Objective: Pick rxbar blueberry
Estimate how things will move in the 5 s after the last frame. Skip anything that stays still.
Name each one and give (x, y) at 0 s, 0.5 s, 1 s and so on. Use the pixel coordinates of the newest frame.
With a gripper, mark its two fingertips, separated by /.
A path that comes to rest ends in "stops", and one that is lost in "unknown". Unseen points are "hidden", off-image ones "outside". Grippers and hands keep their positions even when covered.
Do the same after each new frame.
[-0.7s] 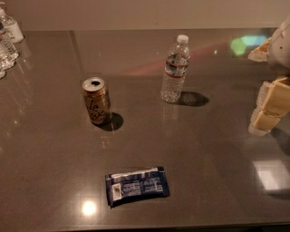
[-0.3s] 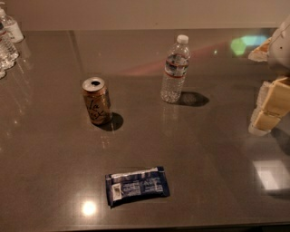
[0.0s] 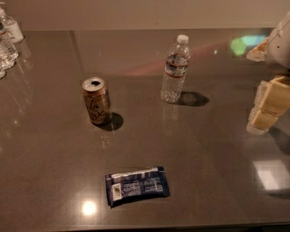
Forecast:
dark blue snack bar: (137, 186) (137, 186) (137, 186) (137, 186) (137, 186) (137, 186) (137, 186) (137, 186) (138, 182) (140, 176) (143, 159)
robot gripper: (248, 56)/(255, 131) (225, 68)/(233, 142) (201, 83)/(210, 158) (177, 99)/(186, 177) (156, 115)/(165, 196) (142, 129)/(150, 213) (134, 139)/(140, 224) (131, 155)/(135, 209) (130, 162)/(133, 198) (131, 162)/(134, 190) (134, 145)/(137, 171)

